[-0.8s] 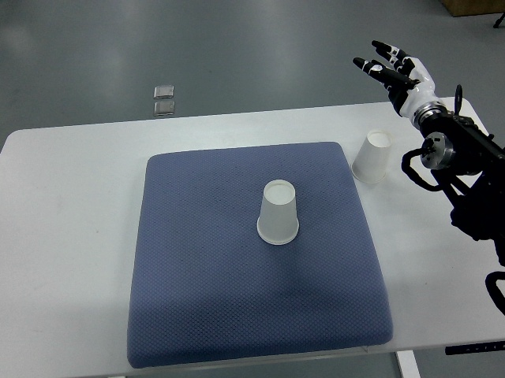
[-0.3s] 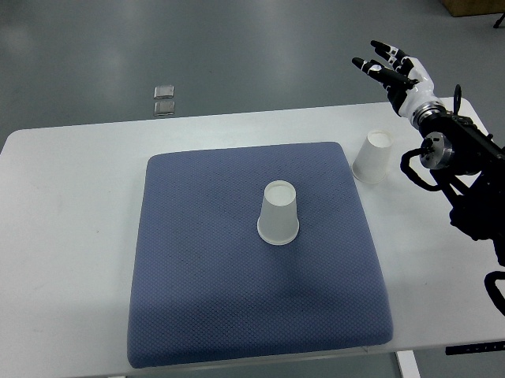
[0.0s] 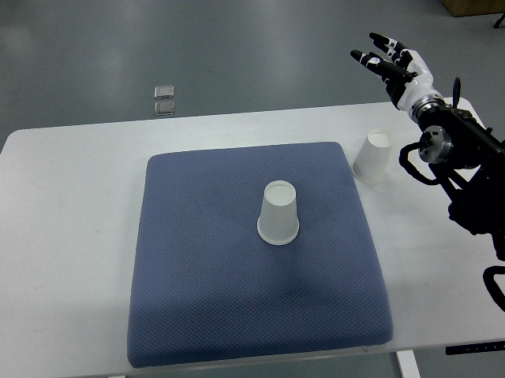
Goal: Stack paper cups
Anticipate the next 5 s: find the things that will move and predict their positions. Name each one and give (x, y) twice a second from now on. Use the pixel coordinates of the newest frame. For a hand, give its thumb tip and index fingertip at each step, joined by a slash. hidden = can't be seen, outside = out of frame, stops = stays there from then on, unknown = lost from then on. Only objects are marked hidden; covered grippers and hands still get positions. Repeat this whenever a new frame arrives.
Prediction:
white paper cup: (372, 158) (372, 158) (372, 158) (372, 158) (372, 158) (373, 158) (373, 158) (374, 157) (365, 126) (321, 114) (283, 139)
robot hand: (351, 53)/(370, 35) (352, 51)/(372, 32) (353, 78)/(363, 50) (357, 107)/(357, 72) (368, 144)/(359, 111) (375, 159)/(362, 129) (380, 161)/(365, 131) (381, 160)/(368, 133) (371, 129)/(359, 101) (334, 116)/(313, 85) (300, 138)/(271, 108)

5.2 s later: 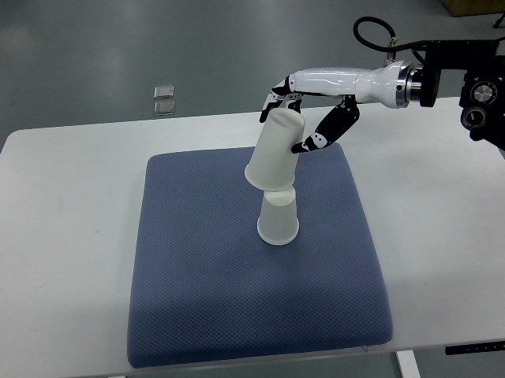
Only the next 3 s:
white paper cup: (275, 151) (278, 166) (278, 172) (282, 181) (282, 191) (280, 203) (278, 212)
robot hand: (292, 150)/(260, 121) (294, 166)/(261, 140) (293, 172)/(260, 147) (296, 181)/(265, 157) (299, 176)/(269, 150) (302, 162)/(272, 131) (305, 150)/(275, 117)

